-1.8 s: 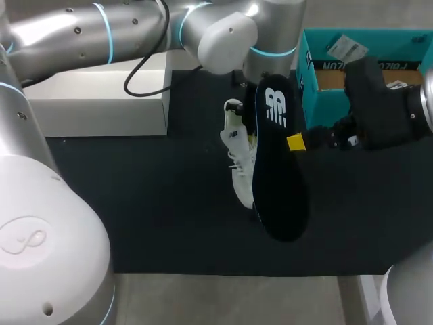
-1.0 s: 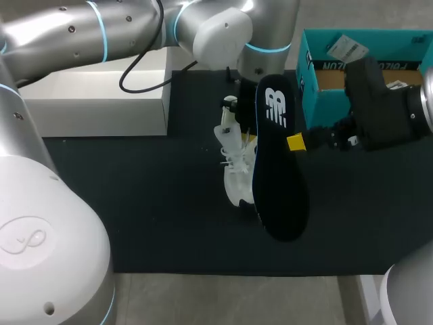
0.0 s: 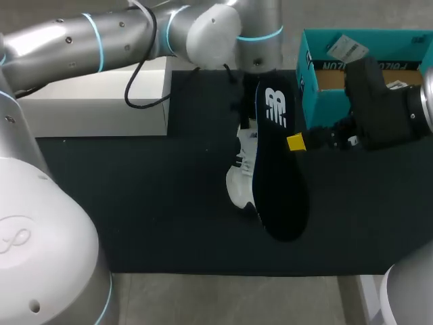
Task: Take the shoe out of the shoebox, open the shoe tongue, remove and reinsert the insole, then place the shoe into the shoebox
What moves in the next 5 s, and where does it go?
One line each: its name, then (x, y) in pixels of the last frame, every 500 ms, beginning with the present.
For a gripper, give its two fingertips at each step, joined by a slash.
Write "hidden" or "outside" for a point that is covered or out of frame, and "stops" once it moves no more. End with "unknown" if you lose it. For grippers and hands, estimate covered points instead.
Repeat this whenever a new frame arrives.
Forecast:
black and blue insole: (279, 160) (295, 138) (310, 117) (323, 99) (333, 85) (344, 70) (328, 60) (307, 63) (302, 68) (299, 70) (296, 63)
robot's left gripper: (279, 139)/(253, 140) (291, 101)/(258, 117) (281, 82)/(255, 107) (275, 83)/(255, 112) (278, 73)/(263, 100) (276, 58)/(264, 85) (280, 53)/(273, 79) (291, 53)/(287, 78) (296, 60)/(290, 84) (296, 72)/(294, 80) (296, 72)/(296, 73)
robot's right gripper: (289, 146)/(290, 146) (290, 146)/(290, 146) (328, 98)/(328, 98) (334, 87)/(334, 87) (347, 74)/(347, 74) (360, 53)/(361, 53) (343, 41)/(343, 41) (316, 39)/(316, 40) (305, 46)/(306, 47) (302, 47)/(302, 47) (302, 26)/(307, 35)

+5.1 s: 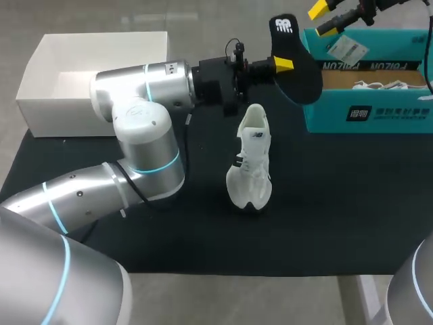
black and blue insole: (296, 61) (283, 54) (281, 53) (279, 51) (281, 46) (279, 49) (279, 46) (279, 43) (283, 49) (281, 56) (280, 60)
robot's left gripper: (293, 68)/(293, 69) (280, 57)/(280, 58) (278, 52)/(278, 53) (277, 53)/(277, 54) (277, 44)/(277, 45) (276, 45)/(276, 47) (274, 40)/(274, 42) (276, 35)/(276, 36) (279, 38)/(279, 38) (278, 41)/(278, 41) (278, 42)/(278, 41)
robot's right gripper: (309, 19)/(315, 32) (334, 16)/(340, 43) (338, 31)/(341, 61) (338, 27)/(339, 57) stops

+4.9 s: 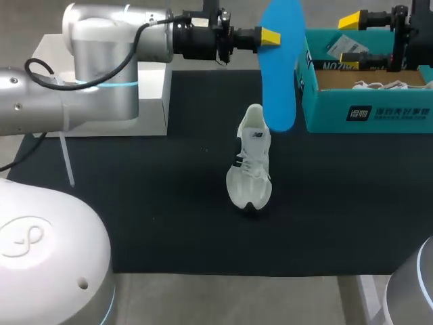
robot's left gripper: (279, 42)/(279, 41) (276, 44)/(276, 43) (273, 47)/(273, 45) (272, 52)/(272, 51) (274, 46)/(274, 45) (276, 47)/(276, 46) stops
robot's right gripper: (338, 27)/(340, 57) (338, 27)/(340, 57) (339, 19)/(343, 49) outside/(343, 19) outside/(329, 17) (273, 20)/(319, 27) (260, 33)/(306, 32) stops

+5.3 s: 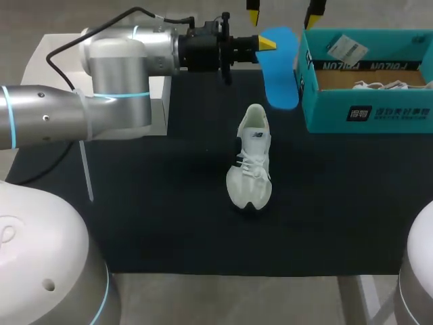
black and blue insole: (279, 66) (279, 66) (279, 66) (279, 67) (279, 67) (278, 66) (278, 64) (278, 64) (277, 55) (278, 46) (279, 42)
robot's left gripper: (275, 50)/(275, 48) (275, 50)/(275, 48) (275, 50)/(275, 48) (275, 50)/(275, 48) (275, 50)/(275, 48) (275, 50)/(275, 48) (277, 47)/(277, 46) (275, 46)/(275, 45) (274, 36)/(274, 36) (275, 40)/(275, 40) (275, 39)/(275, 40)
robot's right gripper: (256, 25)/(302, 29) (287, 32)/(329, 45) (301, 36)/(336, 56) (322, 36)/(349, 62) (343, 37)/(353, 69) (351, 36)/(346, 69) stops

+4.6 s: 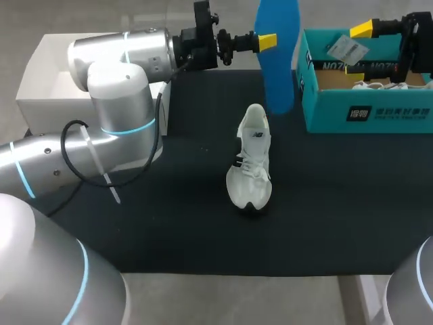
black and blue insole: (278, 45) (279, 42) (279, 38) (280, 40) (278, 40) (275, 49) (279, 52) (294, 51) (298, 49) (302, 49) (303, 50)
robot's left gripper: (275, 39)/(275, 39) (275, 40)/(275, 41) (277, 36)/(277, 38) (276, 40)/(276, 42) (278, 52)/(278, 53) (273, 54)/(273, 55) (277, 56)/(277, 57) (290, 56)/(290, 57) (295, 53)/(295, 54) (301, 54)/(301, 55) (299, 53)/(298, 59)
robot's right gripper: (350, 36)/(345, 69) (350, 36)/(345, 69) (350, 36)/(345, 69) (350, 35)/(345, 69) (350, 36)/(345, 69) (350, 36)/(345, 69) (343, 37)/(339, 68) (319, 37)/(318, 61) (309, 47)/(309, 59) (305, 53)/(305, 57) (305, 55)/(305, 57)

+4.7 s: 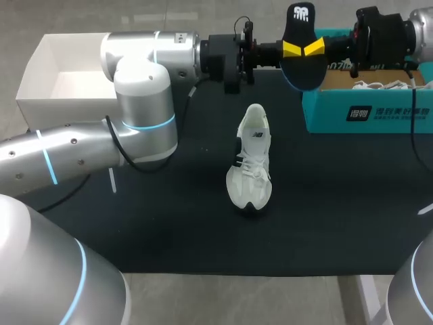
black and blue insole: (303, 49) (304, 51) (304, 53) (305, 54) (305, 54) (306, 54) (304, 41) (304, 22) (304, 15) (300, 17) (294, 20)
robot's left gripper: (300, 54)/(300, 55) (295, 49)/(293, 63) (278, 37)/(272, 67) (264, 38)/(258, 69) (252, 45)/(244, 74) (215, 55)/(201, 84) (162, 72)/(146, 102) (155, 70)/(140, 102) stops
robot's right gripper: (305, 54)/(305, 56) (306, 56)/(306, 58) (306, 58)/(306, 60) (308, 57)/(308, 59) (308, 57)/(308, 59) (309, 57)/(309, 59) (306, 48)/(306, 50) (306, 24)/(306, 25) (306, 24)/(306, 25) (306, 24)/(306, 25) (298, 25)/(298, 26)

